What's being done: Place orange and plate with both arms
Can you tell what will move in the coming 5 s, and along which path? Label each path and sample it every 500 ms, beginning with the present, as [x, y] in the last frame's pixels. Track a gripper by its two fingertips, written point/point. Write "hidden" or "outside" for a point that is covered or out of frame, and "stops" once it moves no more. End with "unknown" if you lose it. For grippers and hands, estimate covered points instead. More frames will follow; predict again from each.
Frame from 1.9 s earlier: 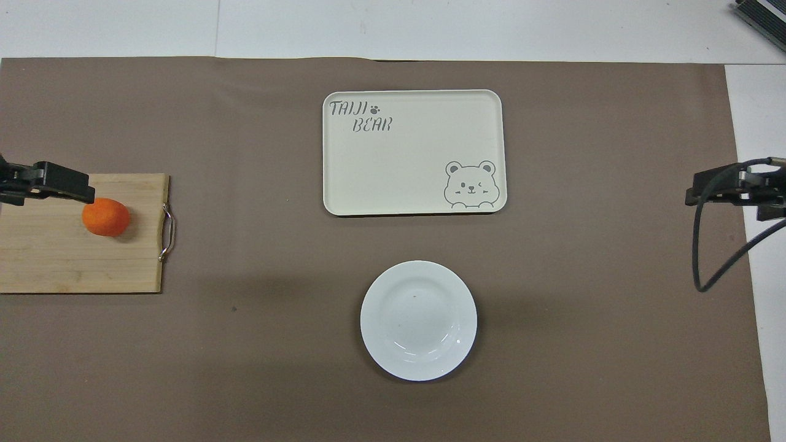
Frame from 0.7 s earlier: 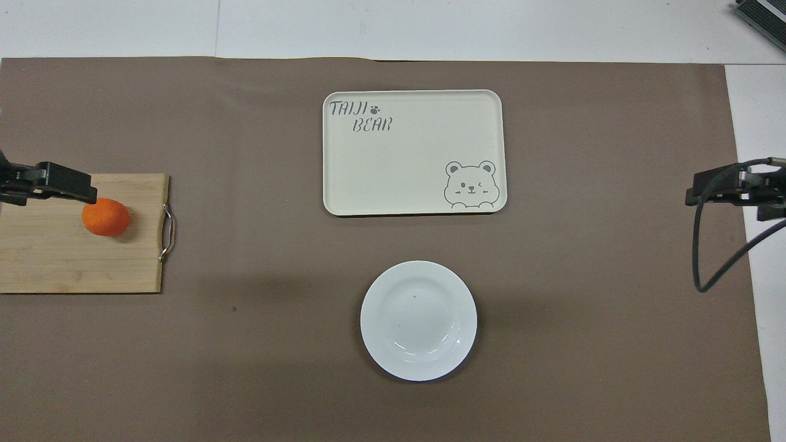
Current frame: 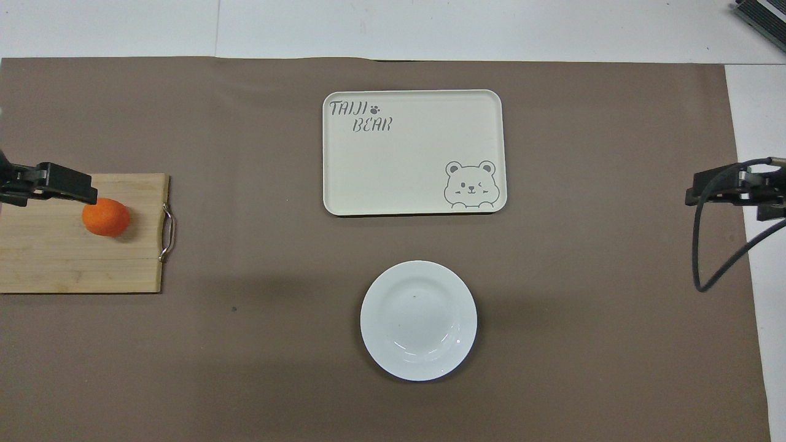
orange: [106, 217] [106, 217] [106, 217] [106, 217] [106, 217] [106, 217] [106, 217] [106, 217] [85, 203] [51, 192] [36, 190]
robot's left gripper: [88, 197]/[21, 200] [75, 204]/[10, 205] [53, 204]/outside [73, 200]/[16, 200] [99, 200]/[49, 197] [112, 208]/[66, 203] [126, 216]/[82, 211] [123, 216]/[88, 212] [108, 204]/[72, 200] [76, 193]/[34, 189] [59, 191]/[9, 186]

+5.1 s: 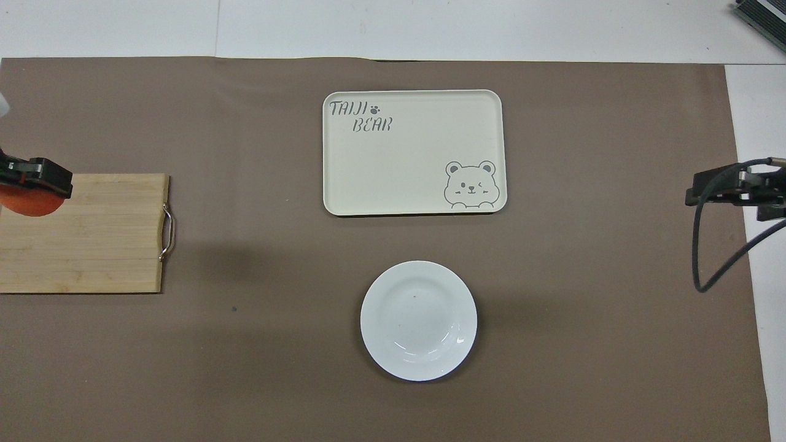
orange: [33, 190] [72, 193] [96, 199] [269, 250] [336, 275] hidden hidden [420, 302] stops
robot's left gripper: [60, 190]/[8, 187] [112, 194]/[59, 192] [225, 209]/[176, 210] [317, 246]/[274, 238] [380, 291]/[344, 276] [427, 320]/[397, 301] [421, 300]/[379, 280] [366, 251]/[318, 239] [270, 200]/[217, 198] [159, 203]/[97, 203] [139, 209]/[73, 210]

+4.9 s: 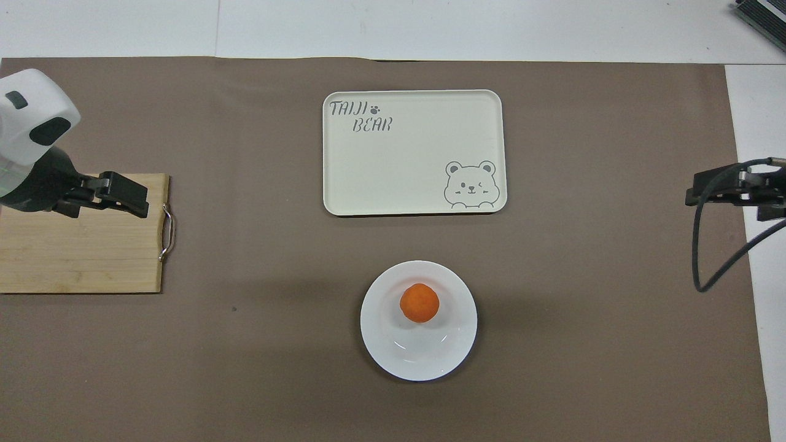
robot's right gripper: [759, 212]/[692, 198] [759, 212]/[692, 198] [759, 212]/[692, 198] [778, 197]/[711, 180] outside/[735, 181] [763, 201]/[701, 198] [686, 210]/[639, 211] [615, 233]/[578, 244] [540, 272]/[515, 289] [493, 303]/[472, 316] [474, 318]/[454, 331]

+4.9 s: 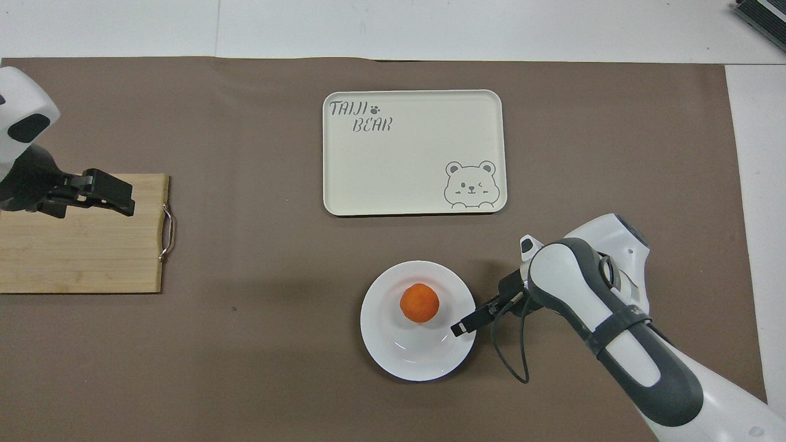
orange: [420, 302] [417, 305] [411, 304] [407, 288] [397, 212] [402, 167] [409, 145] [410, 142] [414, 134] [418, 125] [418, 125]
white round plate: [419, 320] [416, 321] [418, 318] [412, 308] [398, 235] [401, 190] [404, 168] [404, 164] [405, 154] [407, 145] [407, 145]
robot's right gripper: [477, 317]/[456, 331] [459, 325]/[450, 327] [460, 321]/[457, 321] [450, 309]/[448, 308] [437, 249]/[434, 247] [435, 213]/[432, 211] [435, 195]/[433, 193] [435, 179]/[434, 176] [433, 177]/[428, 167] [462, 187]/[443, 153] [502, 182]/[475, 151]

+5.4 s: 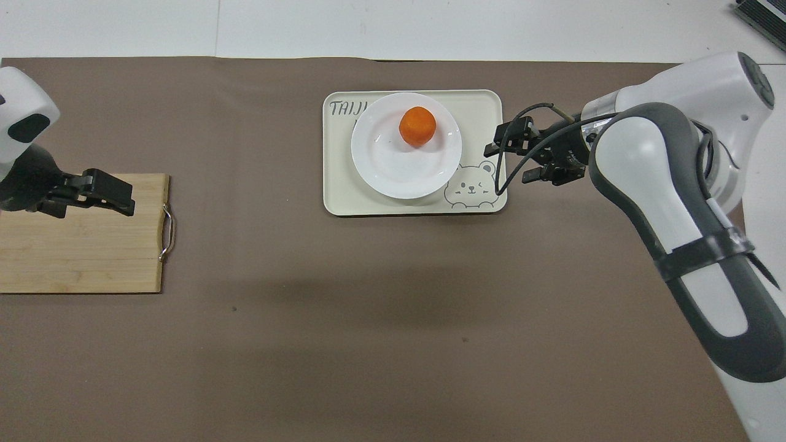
robot's right gripper: [537, 172]/[498, 154] [587, 158]/[539, 159] [622, 172]/[566, 177] [662, 200]/[597, 209] [691, 199]/[626, 207] [734, 201]/[669, 203] [729, 196]/[665, 207] [732, 196]/[668, 207] stops

